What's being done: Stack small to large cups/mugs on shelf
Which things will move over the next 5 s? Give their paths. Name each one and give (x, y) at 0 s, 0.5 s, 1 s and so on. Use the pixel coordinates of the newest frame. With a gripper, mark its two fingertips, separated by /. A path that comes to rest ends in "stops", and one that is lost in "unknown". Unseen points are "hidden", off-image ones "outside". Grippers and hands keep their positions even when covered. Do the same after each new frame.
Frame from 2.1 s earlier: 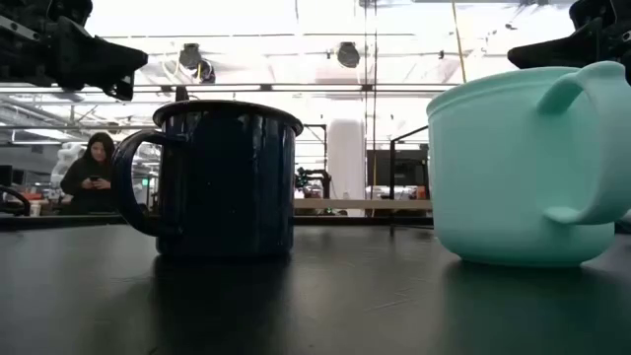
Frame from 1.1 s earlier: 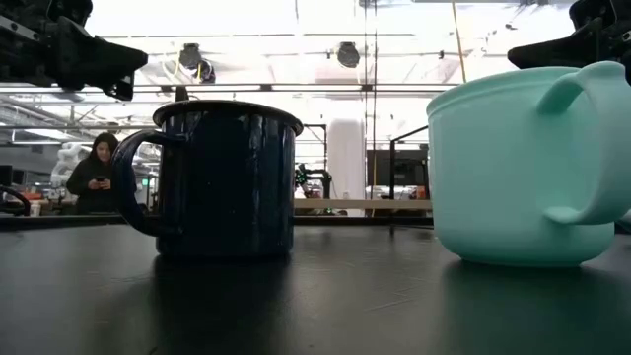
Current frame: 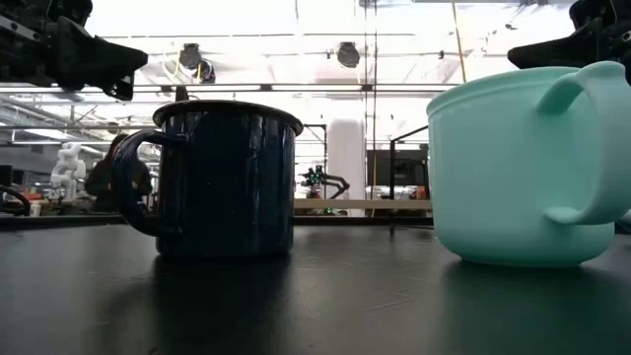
left gripper: (147, 57)/(145, 60) (147, 57)/(145, 60) (147, 55)/(145, 58) (145, 55)/(143, 58) (142, 44)/(140, 47) (145, 35)/(143, 38) (147, 26)/(145, 29) (150, 30)/(148, 33) (153, 37)/(151, 40) (154, 46)/(152, 49) (154, 53)/(152, 56)
right gripper: (509, 54)/(510, 57) (509, 54)/(510, 57) (509, 54)/(510, 57) (509, 54)/(510, 57) (509, 49)/(510, 52) (468, 27)/(472, 29) (428, 4)/(434, 5) (374, 7)/(380, 8) (317, 16)/(322, 17) (278, 31)/(283, 33) (254, 36)/(260, 41)

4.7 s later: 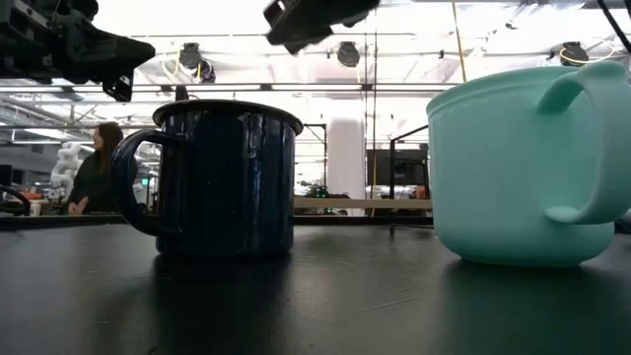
dark blue enamel mug: (215, 179) (215, 179) (215, 179) (215, 179) (215, 179) (215, 179) (214, 179) (215, 167) (234, 141) (264, 111) (266, 84)
left gripper: (155, 50)/(153, 53) (154, 55)/(152, 58) (153, 60)/(151, 63) (153, 65)/(151, 68) (152, 66)/(150, 69) (151, 66)/(149, 69) (152, 67)/(150, 70) (151, 71)/(149, 74) (151, 65)/(149, 68) (153, 51)/(151, 54) (153, 47)/(151, 50)
right gripper: (268, 38)/(273, 41) (244, 35)/(251, 41) (244, 69)/(273, 69) (241, 92)/(287, 88) (227, 102)/(268, 107) (221, 110)/(251, 122) (231, 127)/(244, 138) (242, 130)/(246, 142) (259, 108)/(262, 119) (282, 80)/(286, 90) (285, 50)/(289, 59)

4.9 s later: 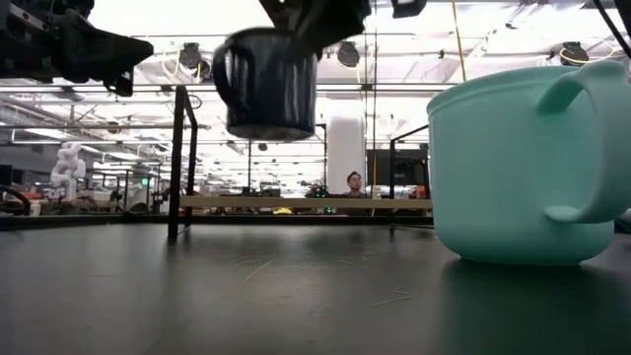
dark blue enamel mug: (268, 85) (259, 82) (265, 102) (269, 109) (271, 123) (264, 135) (262, 152) (263, 163) stops
right gripper: (287, 49)/(291, 58) (279, 52)/(282, 60) (282, 78)/(285, 84) (281, 88)/(284, 93) (275, 103)/(278, 108) (264, 115)/(267, 120) (261, 134)/(264, 138) (261, 145)/(265, 149) (261, 141)/(273, 147) (256, 136)/(266, 141) (252, 85)/(261, 87)

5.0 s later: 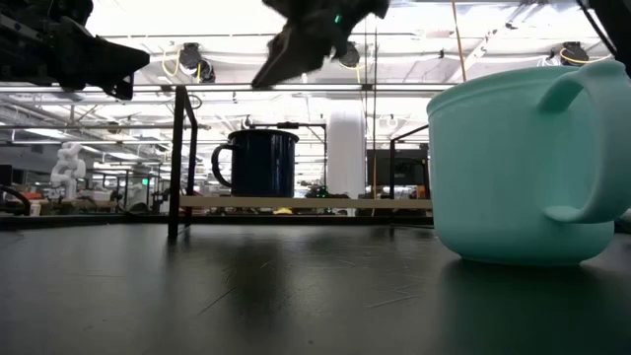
left gripper: (149, 57)/(147, 60) (150, 58)/(148, 61) (150, 57)/(148, 60) (150, 45)/(148, 47) (150, 39)/(148, 42) (150, 40)/(148, 43) (151, 40)/(149, 43) (151, 42)/(149, 45) (151, 50)/(149, 53) stops
right gripper: (252, 85)/(261, 87) (274, 22)/(280, 26) (353, 0)/(359, 10) (439, 0)/(458, 3) (499, 0)/(527, 0) (523, 0)/(557, 0) (513, 0)/(547, 0) (465, 2)/(495, 6) (431, 17)/(441, 36) (428, 54)/(435, 76) (432, 103)/(455, 95)

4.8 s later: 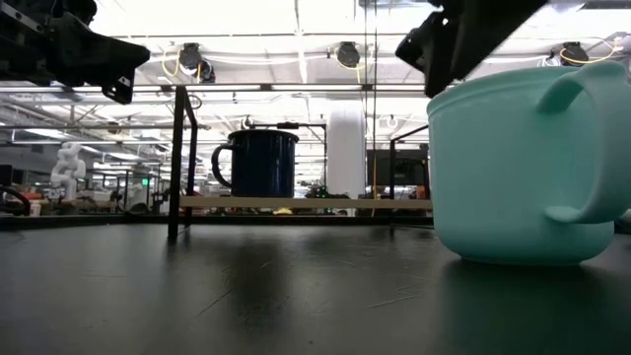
mint green mug: (528, 166) (528, 166) (528, 166) (540, 165) (536, 125) (505, 45) (508, 17) (535, 30) (529, 33) (464, 30) (400, 34)
right gripper: (430, 96)/(449, 85) (435, 113)/(465, 110) (451, 124)/(474, 123) (467, 130)/(481, 130) (472, 99)/(479, 100) (473, 31)/(480, 31) (506, 5)/(513, 5) (547, 19)/(554, 19) (554, 26)/(561, 26) (495, 26)/(501, 28) (429, 31)/(433, 33)

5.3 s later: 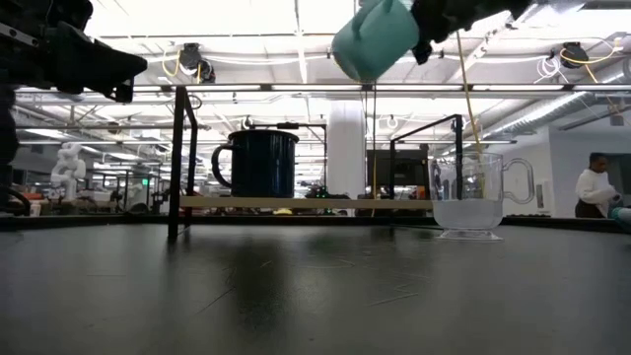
mint green mug: (375, 38) (368, 86) (361, 114) (352, 135) (344, 138) (340, 147) (336, 159) (334, 162) (333, 164) stops
left gripper: (147, 64)/(145, 67) (146, 71)/(144, 74) (146, 71)/(144, 74) (145, 72)/(143, 75) (145, 74)/(143, 77) (145, 75)/(143, 78) stops
right gripper: (400, 34)/(404, 35) (385, 78)/(389, 80) (369, 100)/(373, 101) (355, 119)/(359, 120) (346, 122)/(350, 123) (341, 130)/(345, 131) (338, 141)/(342, 142) (336, 143)/(340, 144) (335, 145)/(339, 146) stops

